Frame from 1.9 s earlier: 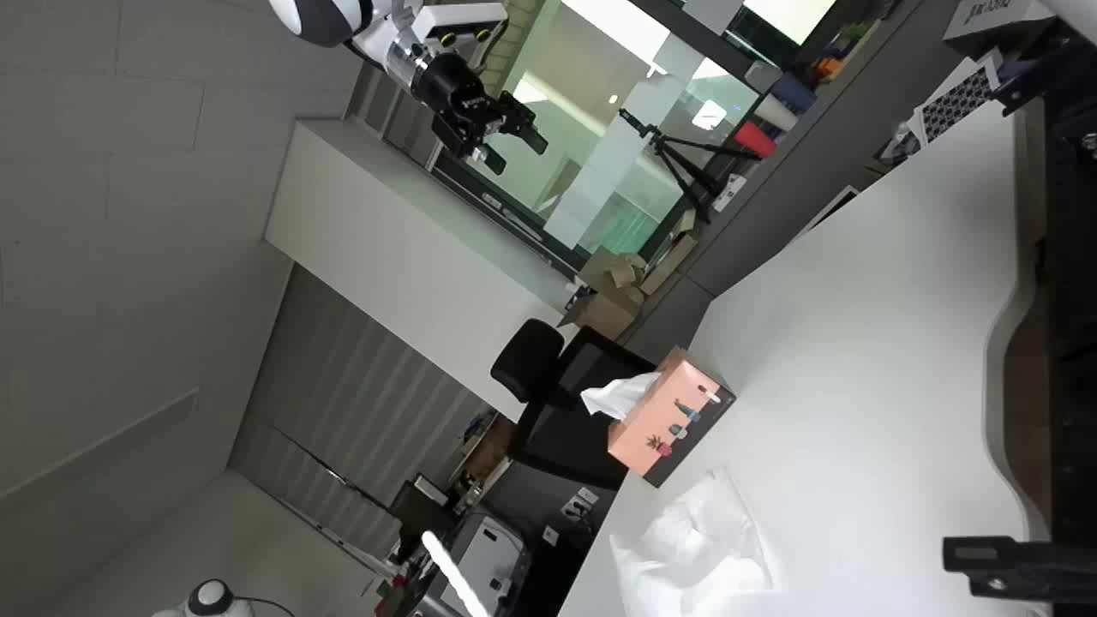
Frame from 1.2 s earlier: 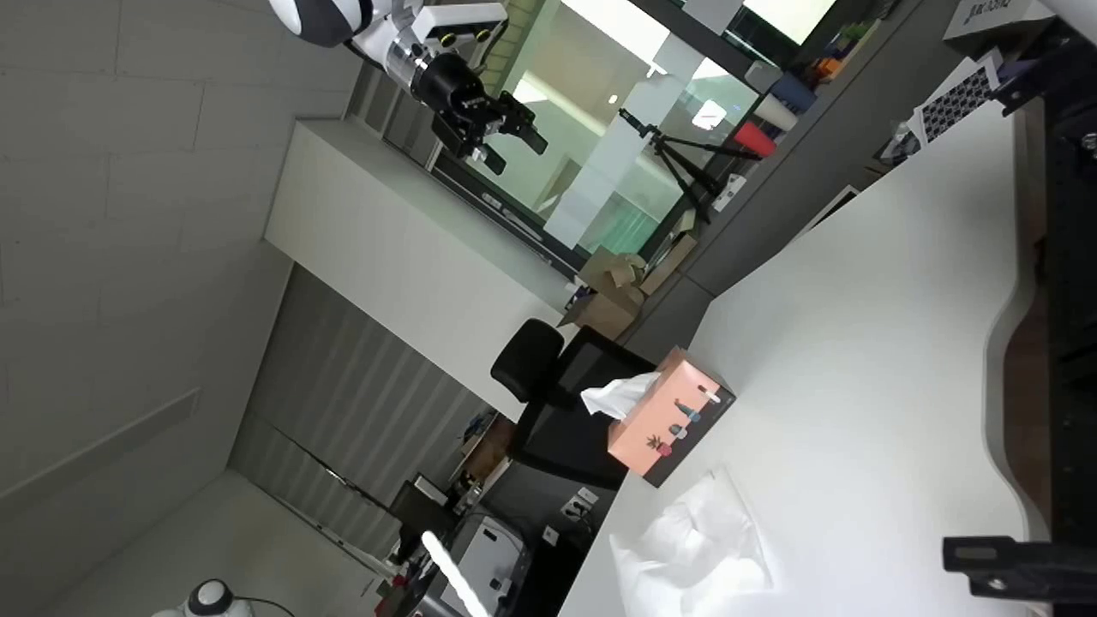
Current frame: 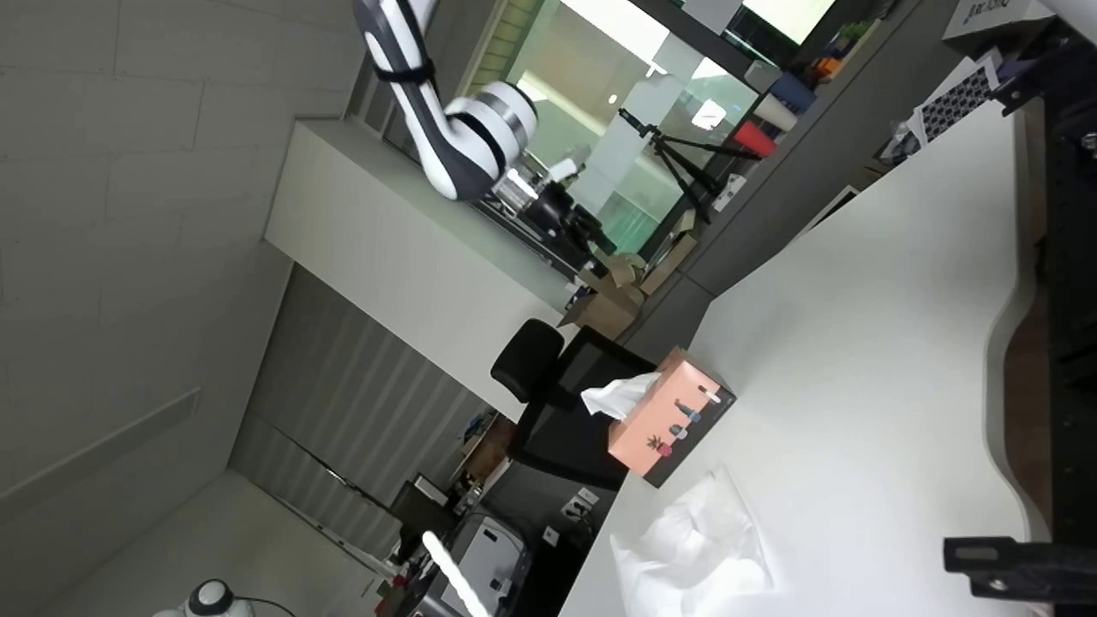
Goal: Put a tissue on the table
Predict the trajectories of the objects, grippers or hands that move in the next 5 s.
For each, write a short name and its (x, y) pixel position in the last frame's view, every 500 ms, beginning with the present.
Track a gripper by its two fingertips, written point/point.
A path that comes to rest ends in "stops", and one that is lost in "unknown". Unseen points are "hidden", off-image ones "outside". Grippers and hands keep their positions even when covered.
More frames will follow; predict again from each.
black robot gripper: (614, 252)/(602, 273) (622, 282)/(613, 311) (624, 288)/(614, 319) (624, 288)/(614, 319) (621, 310)/(607, 339) (619, 343)/(608, 367) (618, 370)/(611, 390) (614, 377)/(603, 402) (624, 379)/(613, 403) (623, 383)/(616, 396) (625, 384)/(620, 389)

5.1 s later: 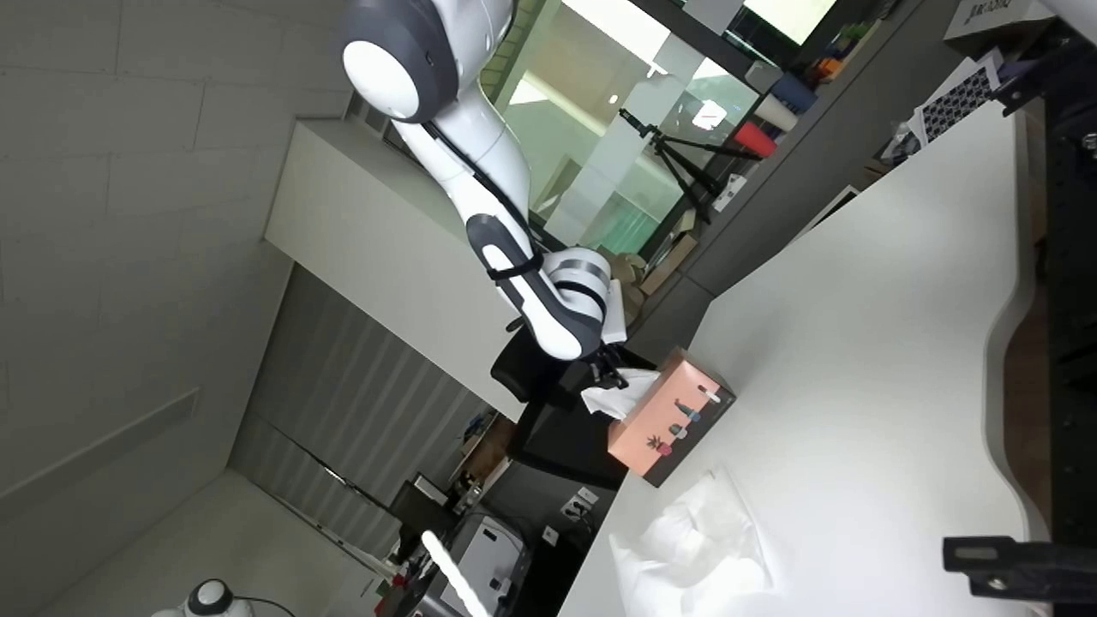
white tissue: (620, 394) (618, 392) (613, 388) (590, 375) (561, 387) (552, 434) (594, 444) (648, 450) (648, 451) (651, 468) (655, 488)
black robot gripper: (626, 384)/(622, 387) (618, 377)/(615, 381) (606, 368)/(602, 372) (559, 348)/(556, 352) (523, 363)/(518, 367) (513, 400)/(508, 404) (556, 406)/(551, 410) (605, 417)/(600, 421) (606, 420)/(600, 423) (603, 428)/(598, 431) (601, 436)/(595, 440)

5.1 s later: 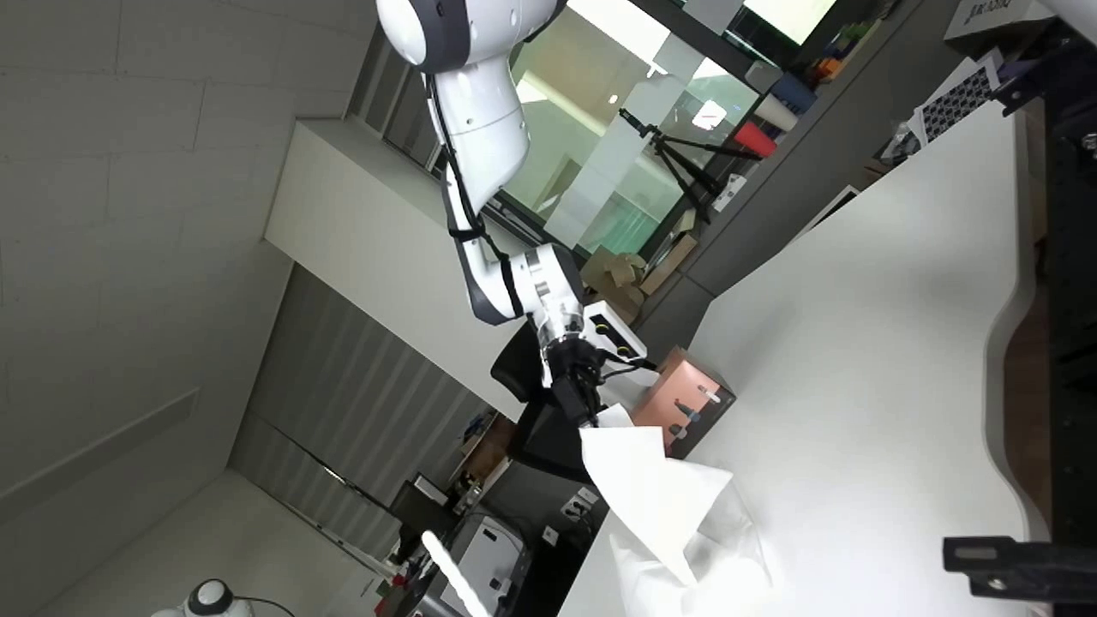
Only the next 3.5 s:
white tissue: (656, 494) (674, 524) (691, 554) (694, 563) (689, 558) (675, 553) (682, 558) (687, 562)
black robot gripper: (600, 439)/(595, 442) (621, 464)/(615, 468) (641, 490)/(636, 494) (650, 512)/(645, 515) (639, 504)/(634, 507) (619, 486)/(613, 489) (623, 471)/(609, 475) (626, 459)/(605, 464)

